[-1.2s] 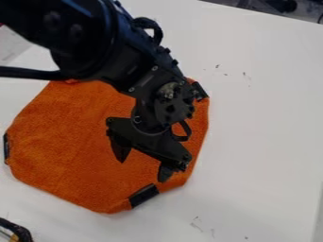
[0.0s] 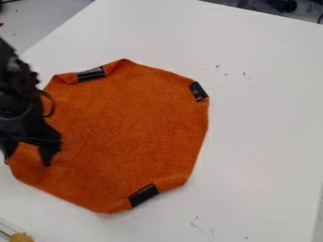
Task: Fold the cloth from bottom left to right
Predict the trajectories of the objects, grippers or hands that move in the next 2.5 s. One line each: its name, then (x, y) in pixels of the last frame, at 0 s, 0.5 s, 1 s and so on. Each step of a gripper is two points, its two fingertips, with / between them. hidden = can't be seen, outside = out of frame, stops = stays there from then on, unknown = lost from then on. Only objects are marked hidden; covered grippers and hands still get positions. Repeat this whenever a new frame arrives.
orange cloth: (110, 135) (102, 132) (99, 130) (108, 132) (122, 137) (133, 129)
black robot gripper: (7, 160)/(47, 166) (0, 147)/(22, 153) (1, 142)/(15, 146) (35, 145)/(46, 149) (90, 151)/(99, 155) (105, 146)/(123, 152)

